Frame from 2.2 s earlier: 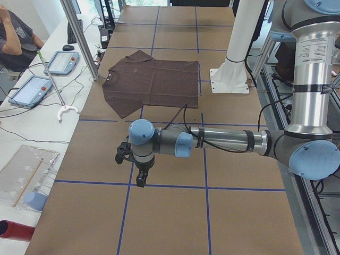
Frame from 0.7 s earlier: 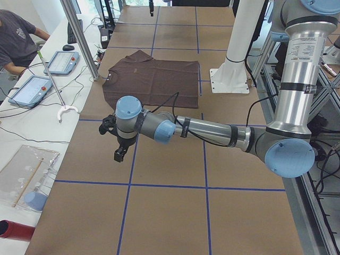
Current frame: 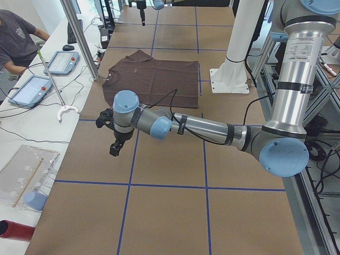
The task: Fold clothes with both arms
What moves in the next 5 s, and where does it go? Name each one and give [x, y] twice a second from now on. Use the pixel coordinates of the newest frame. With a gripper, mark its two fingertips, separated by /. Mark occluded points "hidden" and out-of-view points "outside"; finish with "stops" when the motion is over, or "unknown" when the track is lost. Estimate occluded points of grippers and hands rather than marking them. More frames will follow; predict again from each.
robot's left gripper: [117, 154]/[127, 139] [116, 153]/[127, 138] [116, 153]/[127, 138] [116, 151]/[127, 137] [116, 150]/[127, 136] [116, 150]/[127, 135] [116, 149]/[127, 135] [116, 149]/[127, 135] [116, 149]/[127, 135] [116, 148]/[127, 134] [116, 131]/[124, 117]
robot's right gripper: [143, 29]/[142, 25] [141, 44]/[141, 39] [140, 50]/[140, 45] [141, 52]/[141, 47] [141, 53]/[141, 48] [141, 52]/[141, 51] [140, 52]/[140, 51] [137, 54]/[137, 54] [137, 63]/[137, 63] [137, 66]/[136, 63] [142, 60]/[141, 55]

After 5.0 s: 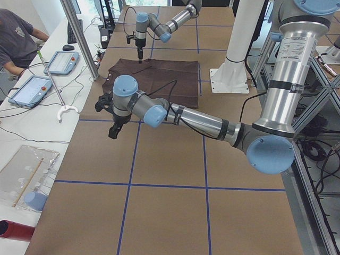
robot's left gripper: [115, 133]/[124, 119] [124, 111]/[127, 99] [121, 114]/[122, 103] [121, 117]/[122, 107] [120, 119]/[121, 109] [120, 120]/[121, 110] [120, 119]/[121, 111] [120, 118]/[121, 112] [121, 113]/[121, 113] [119, 93]/[119, 93] [121, 84]/[121, 84]
robot's right gripper: [141, 61]/[141, 56] [152, 40]/[152, 35] [157, 33]/[156, 28] stops

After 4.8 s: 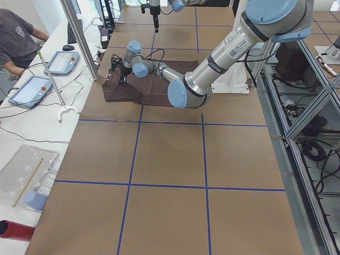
robot's left gripper: [120, 84]/[120, 83] [123, 86]/[123, 84] [128, 83]/[129, 74] [140, 82]/[142, 72] [148, 85]/[151, 74] [151, 82]/[154, 71] [151, 81]/[154, 70] [151, 79]/[155, 68] [151, 78]/[155, 67] stops
robot's right gripper: [157, 33]/[156, 28] [157, 33]/[156, 28] [157, 32]/[157, 27] [165, 37]/[166, 32] [179, 54]/[180, 49] [188, 61]/[189, 57] [192, 64]/[193, 59] [194, 64]/[195, 59] [195, 65]/[196, 59] [196, 64]/[196, 61] [196, 63]/[196, 63]

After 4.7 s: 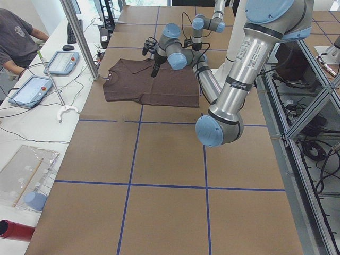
brown T-shirt: [151, 82] [152, 82] [152, 82] [152, 82] [152, 81] [152, 81] [152, 81] [153, 81] [153, 82] [155, 81] [158, 80]
robot's left gripper: [152, 77]/[155, 66] [153, 78]/[156, 67] [171, 87]/[170, 76] [193, 100]/[188, 90] [199, 107]/[194, 98] [200, 109]/[194, 100] [199, 110]/[194, 101] [198, 107]/[195, 103] [196, 104]/[196, 104] [196, 99]/[196, 99] [200, 90]/[200, 89]
robot's right gripper: [196, 64]/[196, 62] [196, 63]/[196, 63] [195, 60]/[195, 60] [193, 57]/[193, 57] [193, 57]/[193, 57] [193, 57]/[193, 57] [193, 57]/[193, 57] [192, 57]/[192, 57] [192, 57]/[192, 56] [192, 56]/[192, 56] [195, 53]/[195, 52]

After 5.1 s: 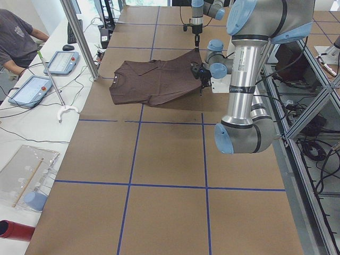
brown T-shirt: [158, 80] [168, 80] [164, 81] [158, 83] [153, 84] [152, 85] stops
robot's left gripper: [202, 88]/[202, 88] [215, 81]/[214, 81] [202, 80]/[201, 79] [171, 83]/[171, 83] [148, 91]/[148, 91] [138, 95]/[138, 95] [132, 98]/[132, 98] [131, 98]/[131, 98] [130, 98]/[130, 98] [130, 99]/[129, 94] [131, 96]/[130, 86]
robot's right gripper: [197, 51]/[197, 51] [206, 44]/[206, 44] [193, 44]/[193, 44] [172, 45]/[172, 44] [157, 47]/[157, 47] [146, 52]/[146, 52] [140, 55]/[140, 55] [139, 56]/[139, 55] [138, 56]/[138, 56] [137, 57]/[138, 55] [151, 60]/[153, 56]

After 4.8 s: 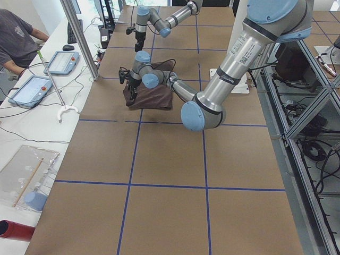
brown T-shirt: [150, 86] [150, 86] [150, 86] [150, 86] [162, 79] [175, 73] [181, 70] [182, 70] [182, 70] [182, 70] [178, 72]
robot's left gripper: [131, 99]/[129, 89] [132, 92]/[130, 82] [133, 91]/[131, 80] [133, 90]/[131, 79] [133, 90]/[131, 79] [135, 88]/[133, 78] [140, 86]/[138, 75] [167, 90]/[163, 80] [184, 94]/[179, 86] [187, 94]/[182, 87] [185, 92]/[184, 91]
robot's right gripper: [143, 58]/[146, 54] [161, 62]/[163, 58] [166, 64]/[168, 60] [167, 63]/[167, 63] [171, 61]/[171, 61] [197, 55]/[197, 55] [210, 54]/[210, 53] [194, 51]/[195, 48] [184, 45]/[186, 44] stops

